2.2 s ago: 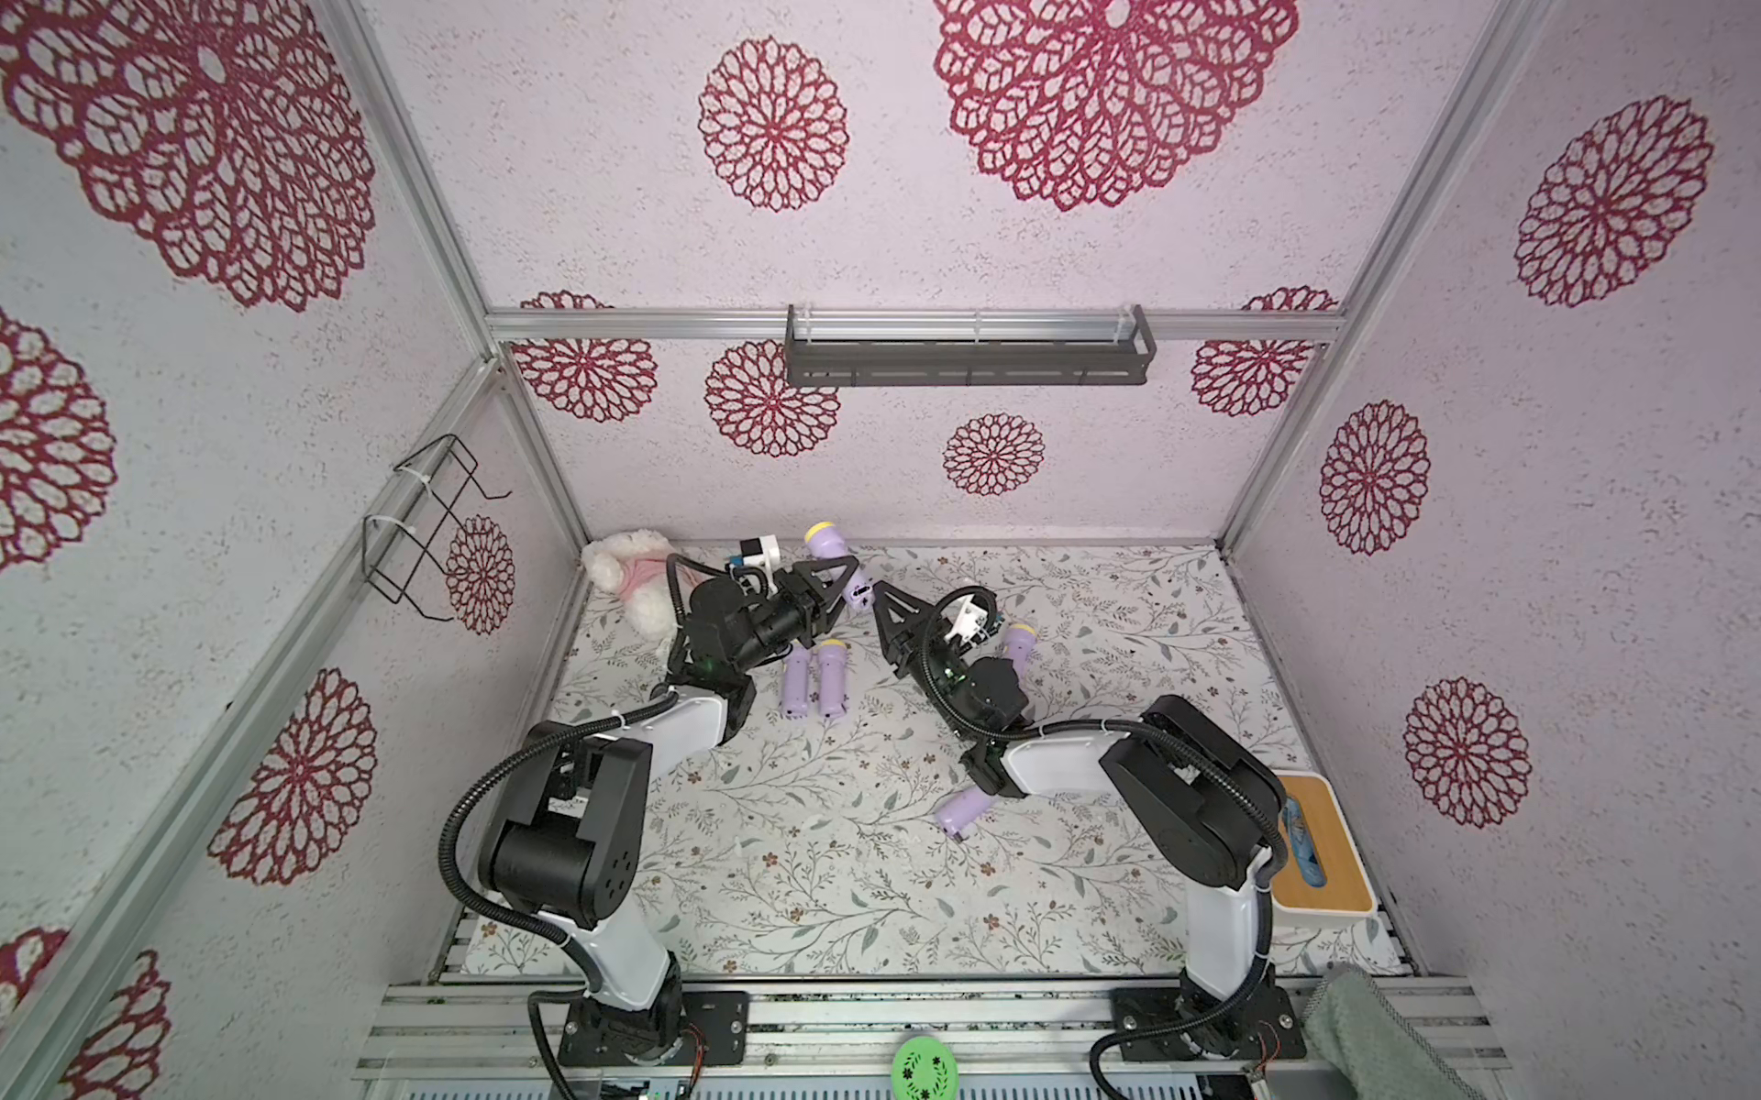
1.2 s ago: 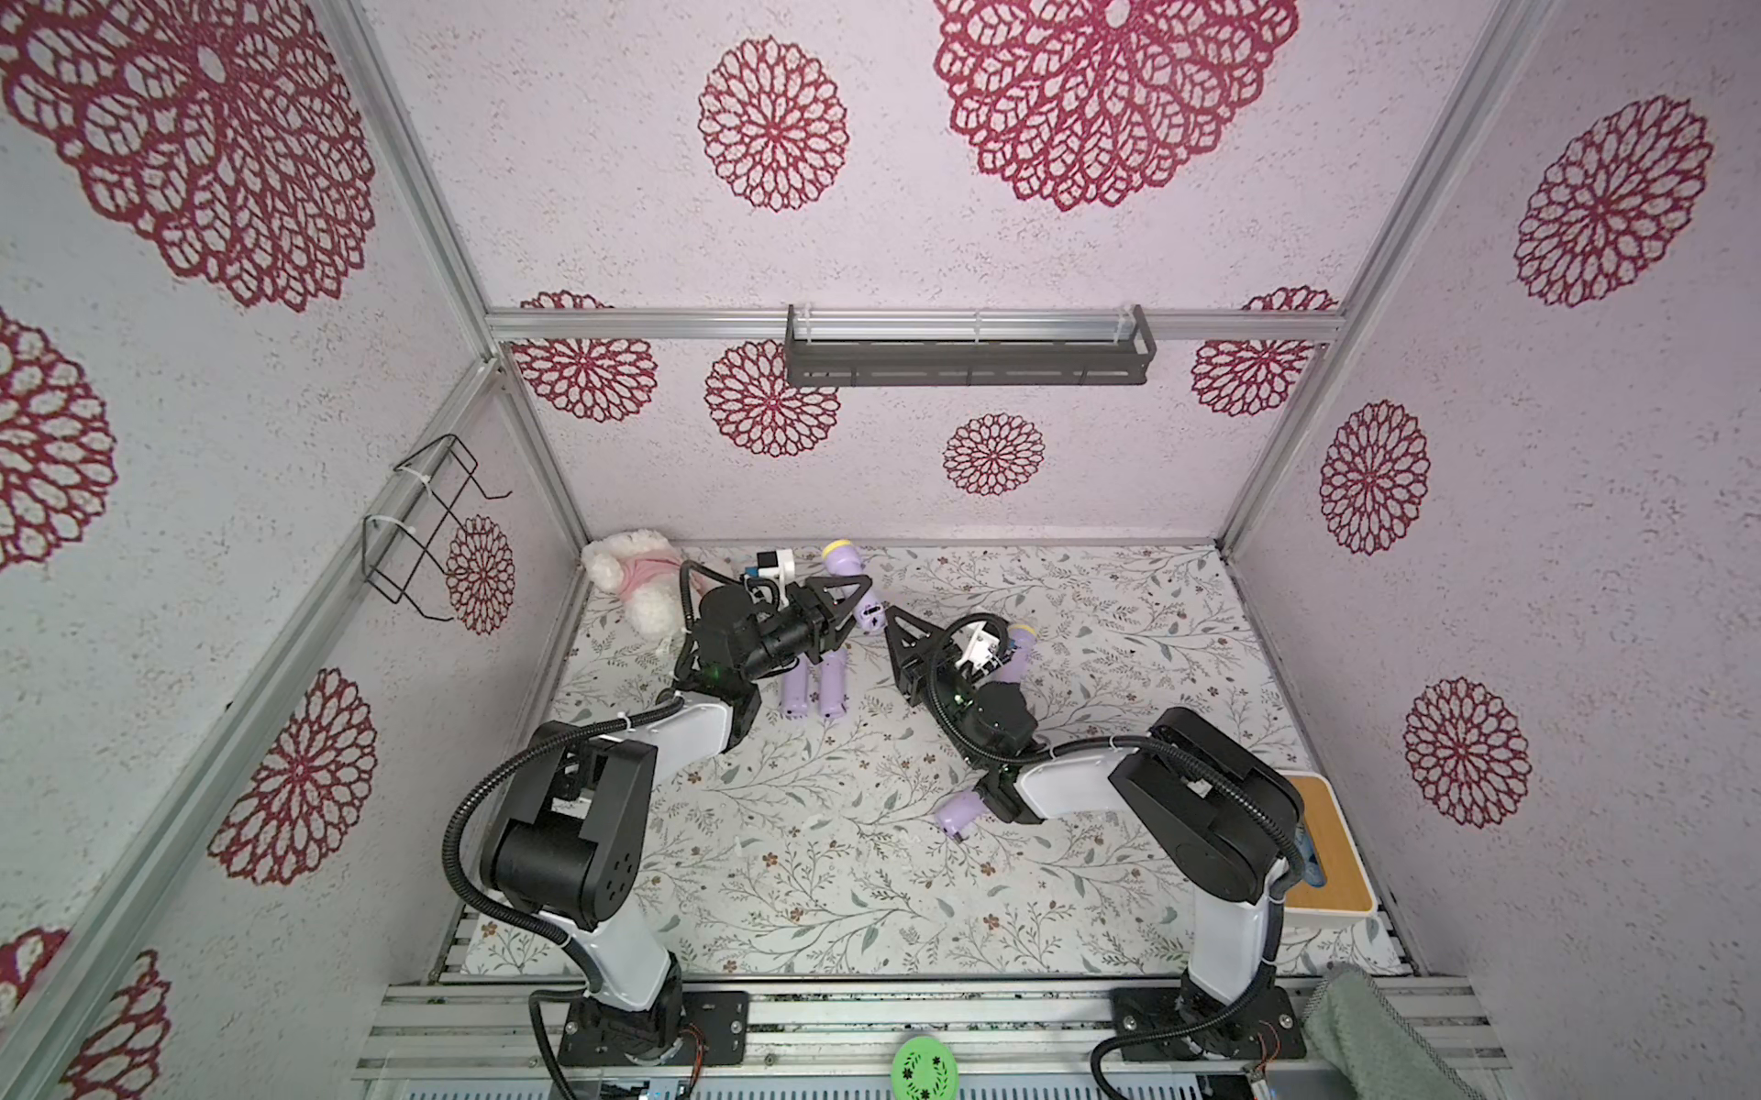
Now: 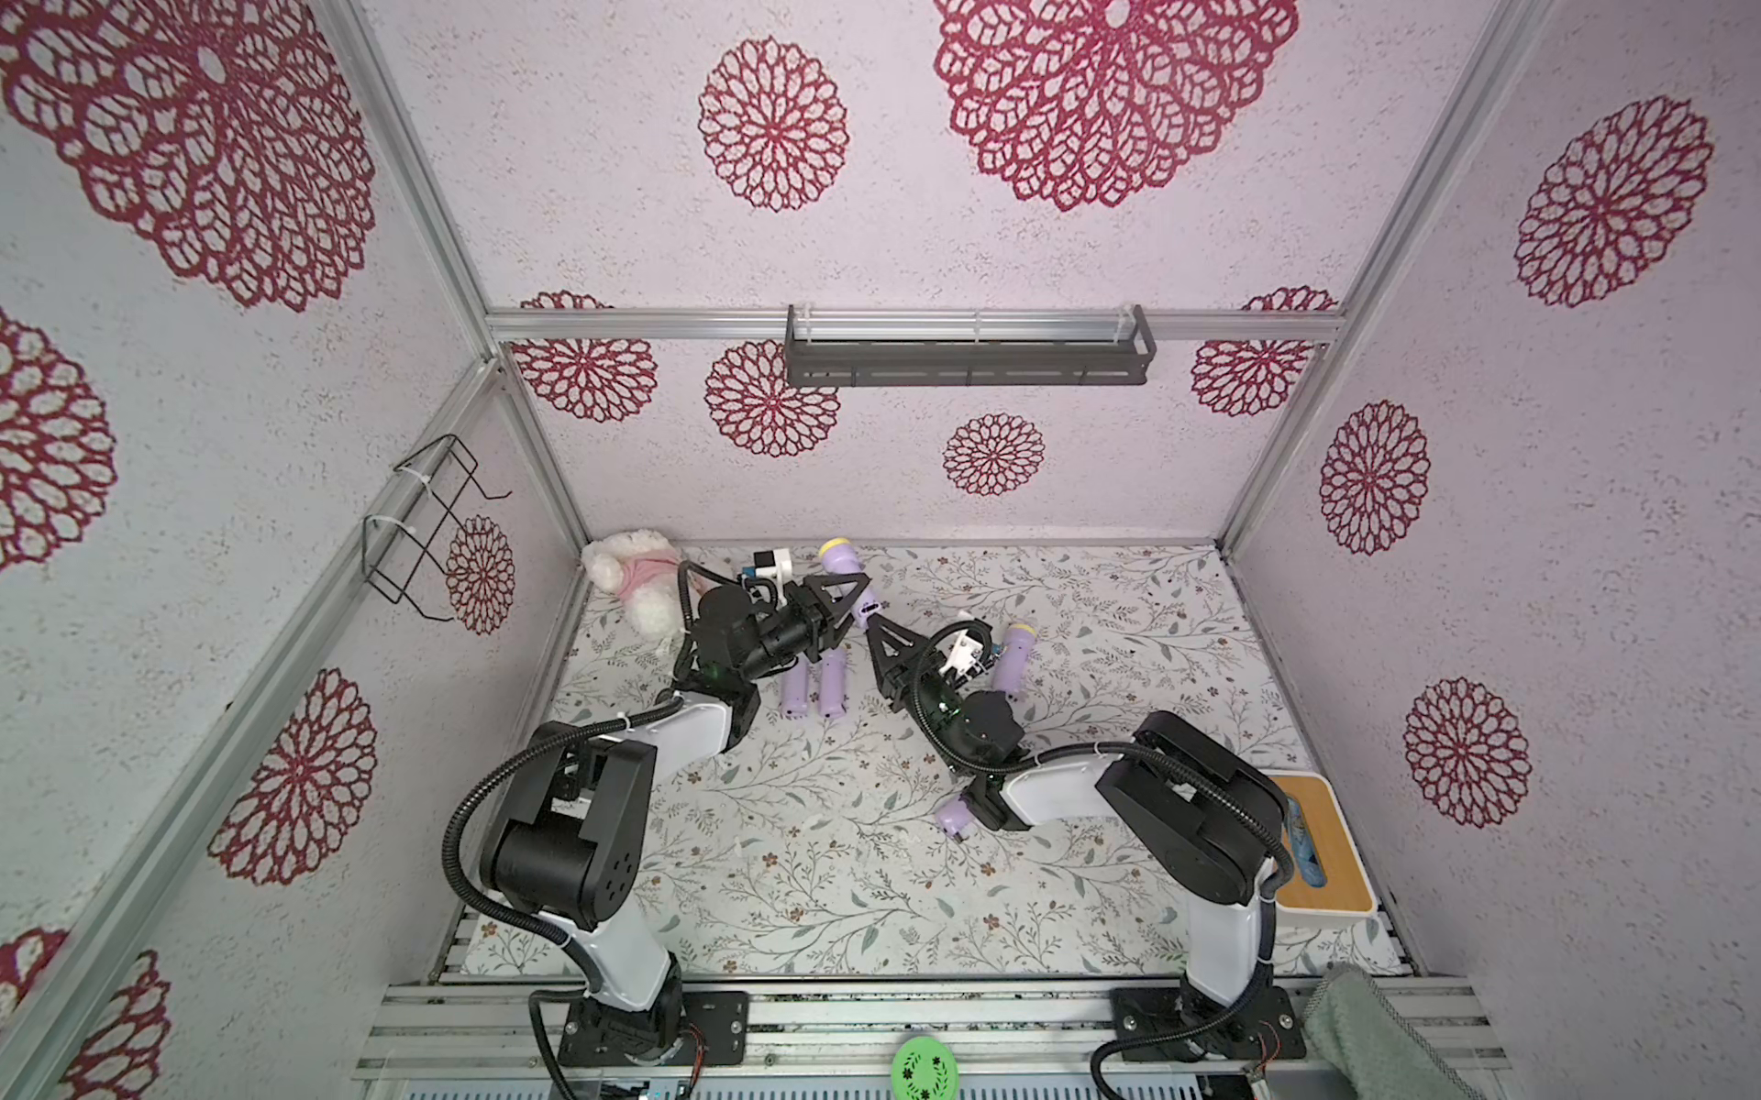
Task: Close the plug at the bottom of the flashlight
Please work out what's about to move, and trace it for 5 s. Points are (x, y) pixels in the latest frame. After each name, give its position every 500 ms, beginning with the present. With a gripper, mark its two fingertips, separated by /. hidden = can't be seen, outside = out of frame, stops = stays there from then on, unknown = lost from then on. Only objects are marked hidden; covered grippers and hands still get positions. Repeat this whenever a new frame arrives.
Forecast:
purple flashlight with yellow rim: (848, 583) (848, 581) (848, 579) (847, 577) (845, 577) (843, 576) (852, 599) (877, 636) (887, 663) (878, 672) (875, 674)
robot's left gripper: (867, 599)/(869, 582) (866, 596)/(868, 579) (866, 593)/(868, 577) (866, 592)/(868, 576) (865, 593)/(866, 577) (860, 589)/(862, 573) (855, 608)/(871, 594) (871, 653)/(895, 645) (875, 672)/(899, 668) (864, 682)/(889, 681) (857, 689)/(880, 688)
robot's right gripper: (873, 615)/(871, 627) (875, 614)/(873, 623) (876, 614)/(874, 621) (875, 616)/(875, 621) (877, 617)/(877, 624) (893, 625)/(899, 639) (965, 620)/(1003, 627) (1001, 662)/(1063, 661) (1006, 689)/(1071, 685) stops

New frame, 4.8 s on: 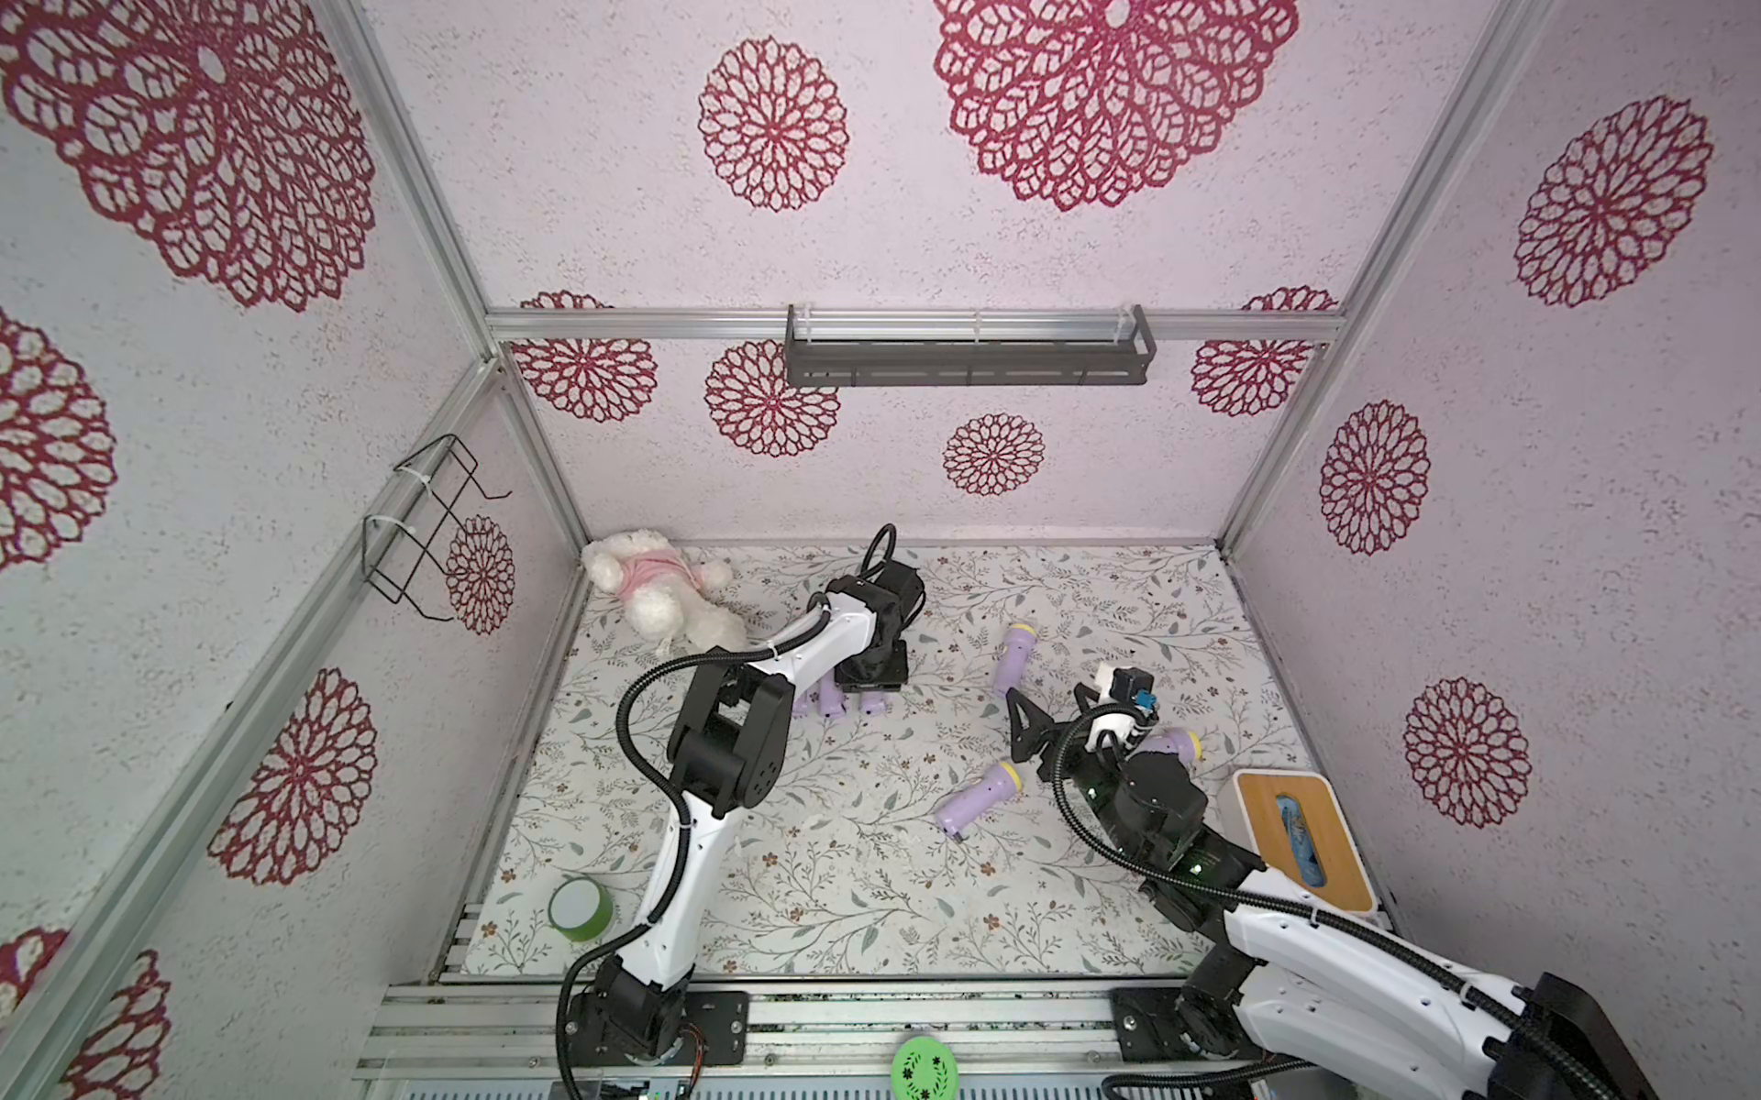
robot's left gripper: (859, 688)/(884, 687) (859, 687)/(883, 686) (860, 686)/(884, 685) (856, 690)/(886, 689) (861, 675)/(897, 674) (864, 664)/(905, 664) (871, 651)/(935, 661) (893, 694)/(956, 721) (928, 736)/(988, 774) (947, 769)/(1000, 813) (945, 784)/(990, 824)
robot's right gripper: (1009, 693)/(1073, 688) (1008, 695)/(1071, 689) (1007, 695)/(1070, 689) (1008, 694)/(1070, 689) (1008, 694)/(1070, 688) (1008, 692)/(1071, 687) (1023, 692)/(1087, 690) (1045, 679)/(1111, 685) (1074, 663)/(1142, 685) (1083, 671)/(1152, 695) (1078, 675)/(1146, 698)

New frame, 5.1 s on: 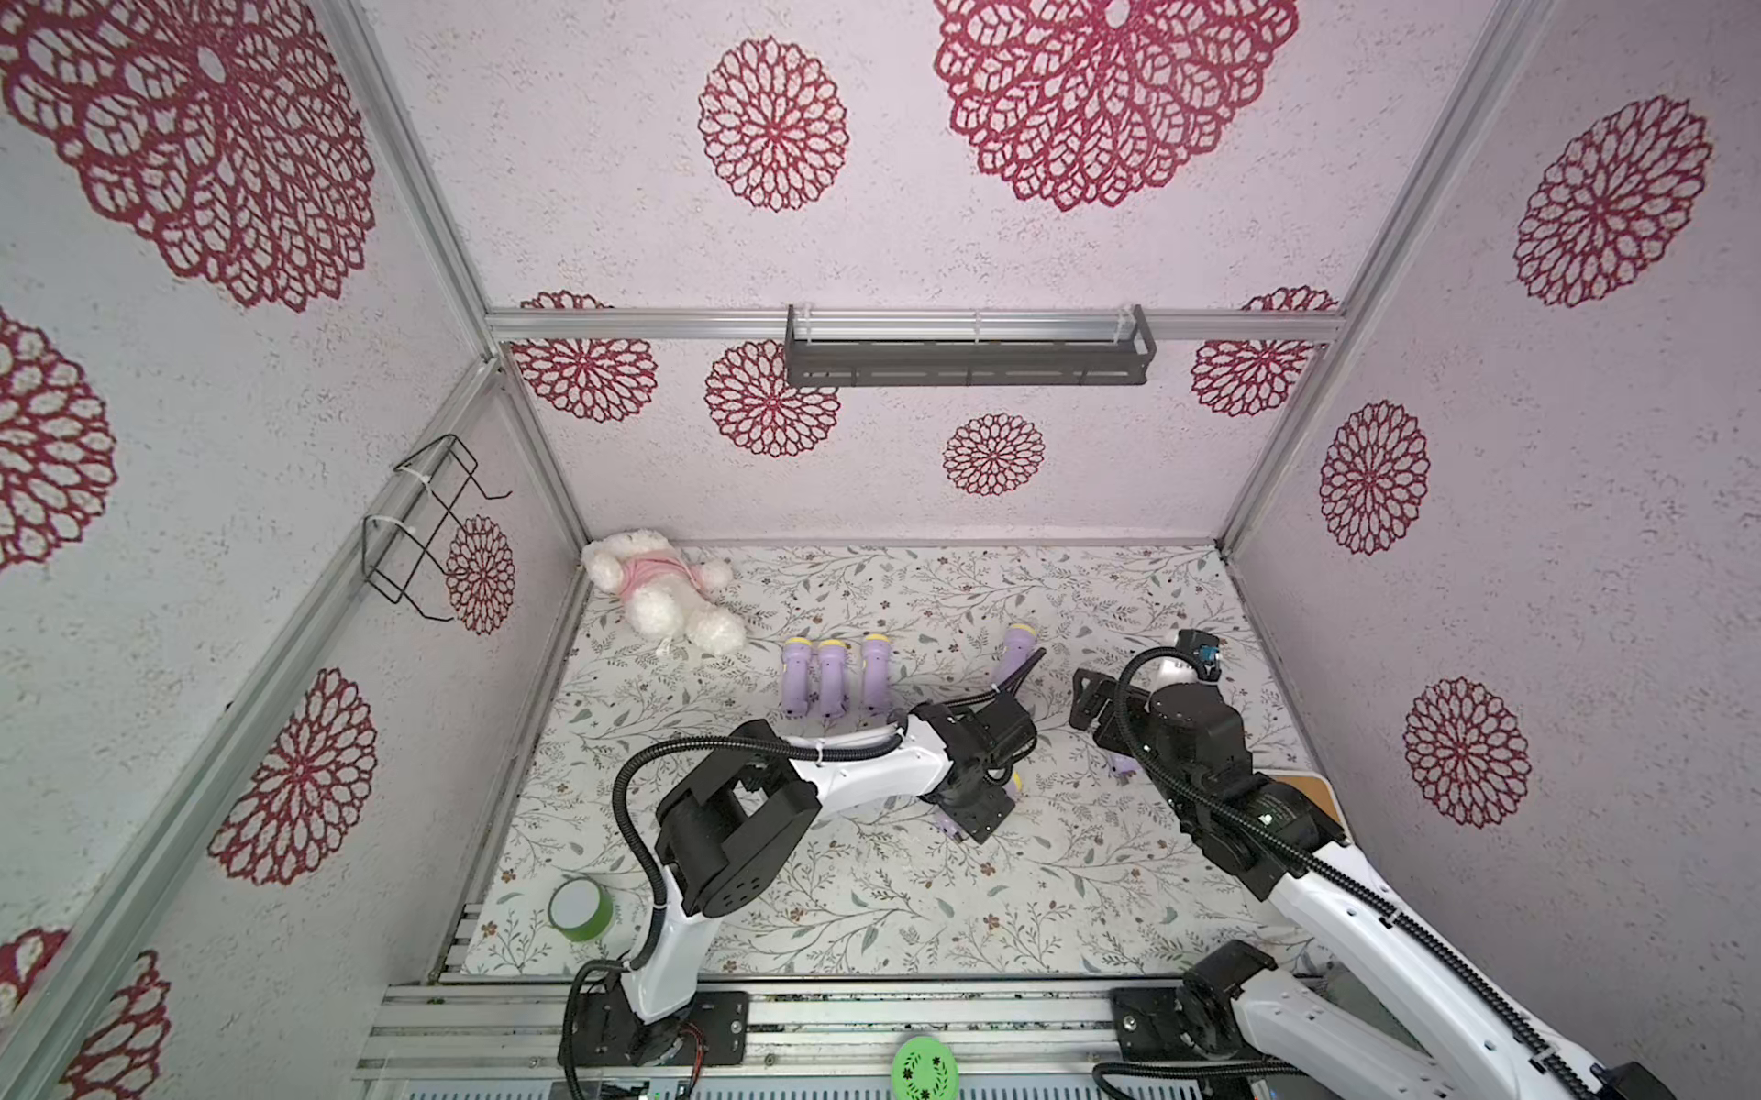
purple flashlight with yellow rim: (980, 797) (980, 797) (978, 797) (975, 795) (974, 795) (974, 795) (972, 786) (987, 716) (968, 652) (935, 627) (900, 616)
robot's left gripper: (944, 785)/(988, 824) (949, 783)/(988, 817) (947, 790)/(981, 822) (952, 792)/(980, 820) (956, 793)/(979, 816) (956, 794)/(976, 813) (947, 782)/(967, 801) (958, 734)/(982, 751) (952, 681)/(980, 689) (930, 642)/(953, 637) (906, 632)/(922, 620)
robot's right gripper: (1078, 675)/(1146, 698) (1077, 674)/(1145, 698) (1079, 673)/(1146, 697) (1079, 673)/(1146, 697) (1078, 673)/(1145, 697) (1079, 674)/(1146, 698) (1084, 672)/(1151, 697) (1088, 667)/(1155, 692) (1095, 656)/(1161, 681) (1084, 655)/(1147, 678) (1045, 655)/(1103, 675)

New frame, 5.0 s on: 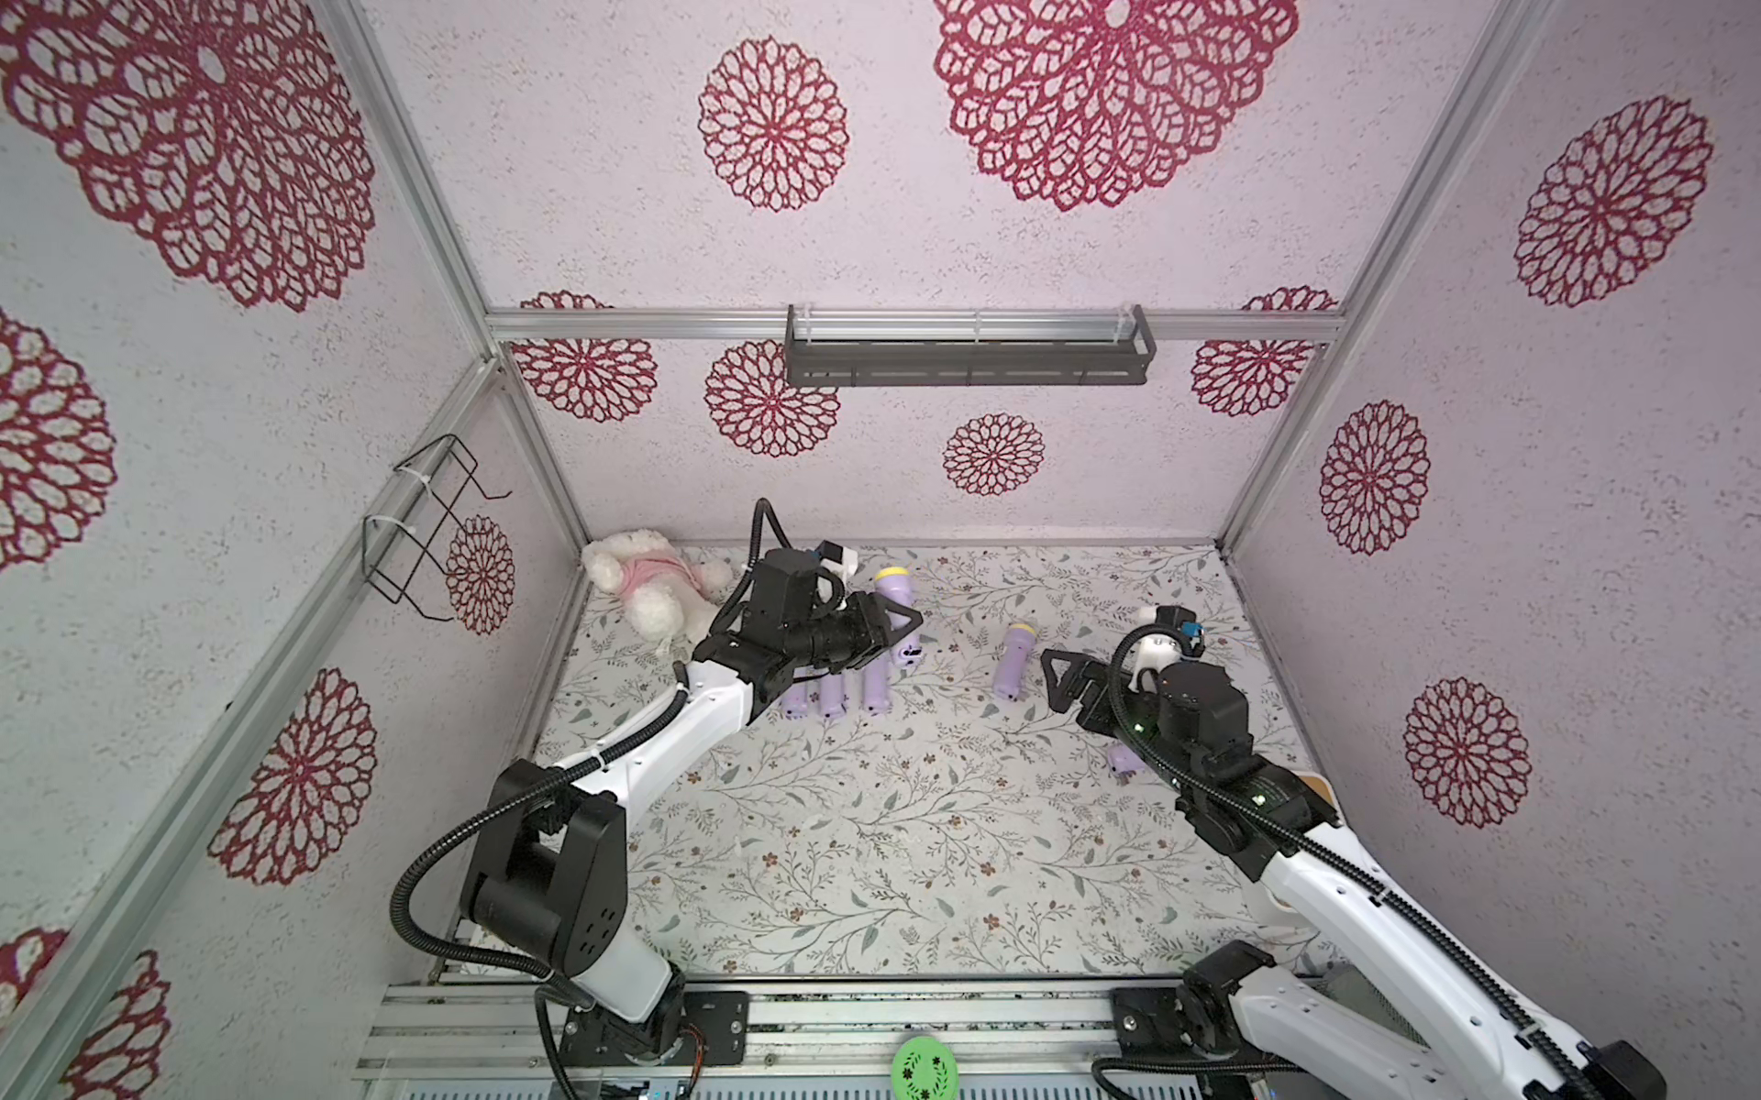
robot's left gripper: (906, 632)/(922, 620) (904, 630)/(916, 615) (910, 627)/(918, 610) (903, 625)/(909, 607) (887, 623)/(892, 604) stops
robot's right gripper: (1045, 655)/(1103, 675) (1010, 638)/(1058, 663) (990, 622)/(1022, 657) (947, 634)/(966, 668) (920, 638)/(932, 671) (913, 643)/(920, 673) (901, 641)/(906, 669) (893, 639)/(896, 662) stops

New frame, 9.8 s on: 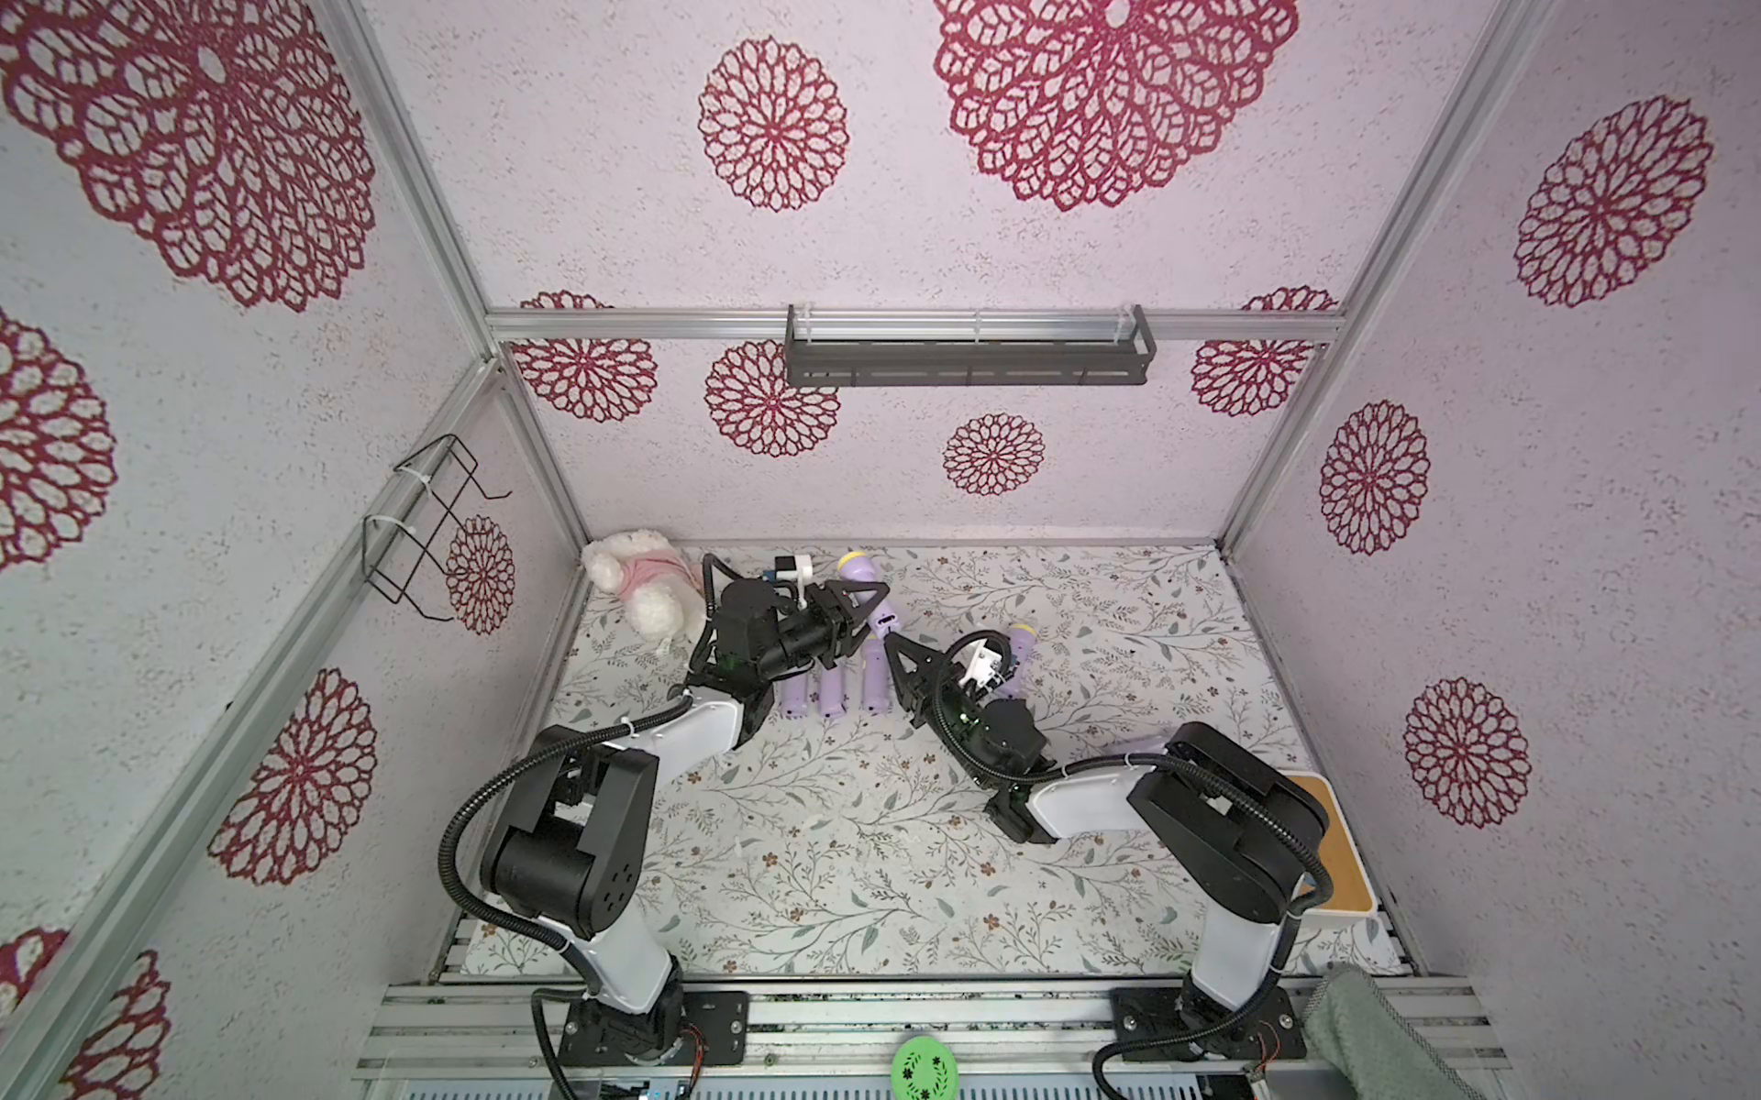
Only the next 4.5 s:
purple flashlight with yellow rim: (867, 591) (867, 591) (867, 594) (867, 598) (868, 601) (866, 608) (871, 608) (882, 612) (896, 619) (912, 625)
robot's left gripper: (886, 609)/(889, 591) (885, 609)/(889, 591) (884, 612)/(888, 593) (884, 617)/(888, 599) (885, 618)/(889, 600) (882, 624)/(888, 605) (873, 628)/(884, 611) (883, 633)/(903, 624) (898, 629)/(925, 627) (904, 625)/(932, 624)
robot's right gripper: (891, 634)/(890, 640) (892, 634)/(891, 639) (892, 637)/(892, 642) (893, 641)/(893, 649) (896, 643)/(898, 657) (912, 639)/(926, 661) (960, 629)/(989, 645) (1012, 636)/(1064, 643) (1084, 664)/(1149, 672) (1112, 671)/(1190, 685)

